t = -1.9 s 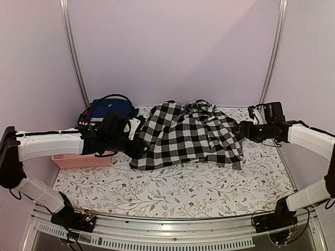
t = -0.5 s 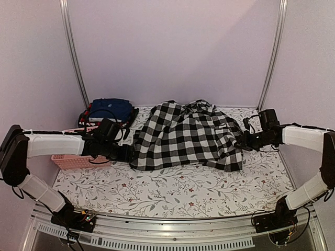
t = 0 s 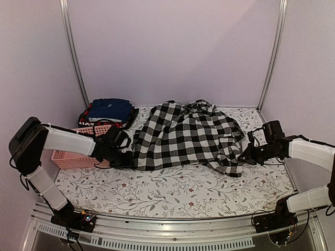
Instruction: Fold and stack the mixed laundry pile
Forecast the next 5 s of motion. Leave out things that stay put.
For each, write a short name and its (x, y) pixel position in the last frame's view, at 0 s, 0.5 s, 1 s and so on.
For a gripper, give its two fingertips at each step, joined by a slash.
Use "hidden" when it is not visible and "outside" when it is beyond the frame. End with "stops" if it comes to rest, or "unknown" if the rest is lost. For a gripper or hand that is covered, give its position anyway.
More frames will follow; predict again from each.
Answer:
robot's left gripper: (131, 165)/(134, 165) (127, 166)/(128, 166) (117, 156)/(134, 159) (124, 137)/(143, 139) (127, 135)/(146, 139) (127, 152)/(142, 156) (143, 155)/(157, 161) (152, 164)/(165, 172) (141, 155)/(155, 161) (132, 154)/(148, 158) (126, 161)/(142, 163)
robot's right gripper: (239, 159)/(239, 159) (239, 154)/(239, 154) (229, 169)/(241, 174) (228, 146)/(240, 148) (228, 151)/(229, 151) (238, 115)/(239, 115) (255, 111)/(255, 111) (231, 124)/(231, 124) (211, 108)/(212, 108) (193, 141)/(198, 139) (236, 128)/(244, 131)

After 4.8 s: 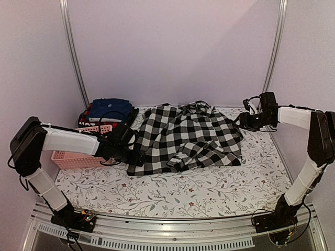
black and white checkered shirt: (185, 139) (185, 139) (187, 143) (191, 154) (192, 154) (192, 154) (192, 154) (194, 153) (198, 152) stops
robot's left gripper: (130, 157)/(146, 160) (123, 162)/(138, 162) (135, 162)/(138, 162) (127, 170)/(140, 171) (131, 105)/(141, 103) (142, 122)/(152, 121) (148, 123)/(157, 123) (146, 121)/(146, 121) (160, 118)/(162, 118) (175, 131)/(182, 142) (149, 113)/(157, 116)
robot's right gripper: (231, 125)/(239, 127) (234, 136)/(243, 139) (244, 148)/(244, 148) (249, 145)/(259, 151) (234, 102)/(243, 105) (226, 120)/(235, 121) (224, 120)/(230, 120) (231, 123)/(231, 123) (242, 119)/(242, 119) stops

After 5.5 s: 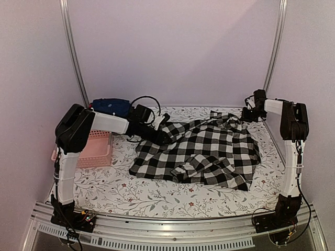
black and white checkered shirt: (199, 152) (199, 152) (199, 152) (196, 148) (198, 143) (198, 141) (198, 141) (198, 143) (195, 149) stops
robot's left gripper: (166, 138)/(172, 142) (174, 140)/(177, 141) (173, 140)/(173, 140) (159, 111)/(159, 111) (152, 104)/(156, 105) (144, 107)/(155, 108) (154, 116)/(162, 116) (147, 122)/(147, 122) (135, 119)/(144, 118) (148, 116)/(156, 115) (145, 117)/(146, 116)
robot's right gripper: (242, 119)/(242, 119) (242, 119)/(242, 119) (242, 119)/(242, 119) (243, 118)/(243, 118) (240, 106)/(241, 106) (238, 116)/(246, 118) (226, 133)/(235, 134) (227, 136)/(236, 137) (226, 143)/(234, 144) (226, 137)/(234, 139) (228, 146)/(237, 147)

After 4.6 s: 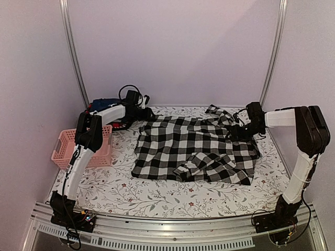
robot's left gripper: (150, 117)/(155, 117) (139, 115)/(146, 113) (138, 120)/(147, 119) (135, 160)/(142, 161) (163, 154)/(174, 161) (187, 171)/(191, 176) (191, 152)/(191, 153) (188, 150)/(188, 151) (186, 144)/(187, 145) (185, 179)/(185, 180) (149, 169)/(157, 180)
robot's right gripper: (226, 138)/(235, 139) (228, 145)/(236, 147) (227, 134)/(235, 136) (229, 156)/(237, 158) (223, 152)/(232, 154) (226, 157)/(236, 160) (224, 160)/(234, 162) (217, 158)/(227, 158) (219, 160)/(225, 158) (227, 150)/(227, 150) (231, 152)/(231, 152)

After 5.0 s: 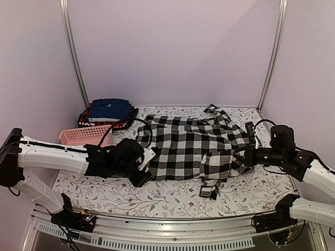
black and white checkered shirt: (193, 150) (193, 150) (193, 149) (196, 145) (197, 142) (196, 142) (195, 142) (195, 142) (192, 144) (186, 146) (183, 147)
robot's left gripper: (146, 169)/(154, 179) (139, 177)/(146, 184) (137, 178)/(138, 178) (139, 161)/(139, 161) (139, 146)/(139, 147) (140, 150)/(140, 150) (133, 143)/(140, 149) (141, 124)/(157, 131) (145, 153)/(160, 155) (131, 155)/(149, 157) (130, 126)/(148, 126)
robot's right gripper: (231, 153)/(232, 153) (234, 155)/(234, 155) (236, 154)/(237, 154) (238, 137)/(238, 137) (235, 118)/(235, 118) (224, 123)/(225, 123) (225, 131)/(231, 131) (233, 130)/(241, 132) (227, 153)/(233, 156) (227, 155)/(233, 157) (216, 172)/(224, 173)

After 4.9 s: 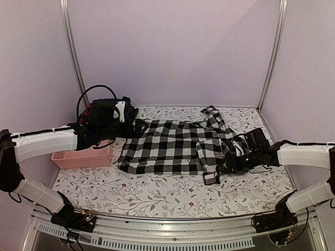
robot's left gripper: (130, 126)/(148, 126) (133, 128)/(151, 129) (138, 135)/(155, 136) (141, 144)/(156, 142) (142, 148)/(154, 145) (162, 161)/(171, 159) (172, 156)/(173, 156) (163, 143)/(164, 143) (172, 116)/(172, 116) (174, 117)/(174, 117) (149, 153)/(149, 153)
robot's right gripper: (217, 169)/(224, 170) (214, 180)/(216, 180) (204, 150)/(204, 150) (178, 145)/(178, 146) (178, 157)/(183, 159) (206, 144)/(214, 145) (216, 149)/(224, 151) (219, 160)/(222, 162) (208, 156)/(209, 157) (203, 155)/(207, 156) (210, 155)/(214, 156)

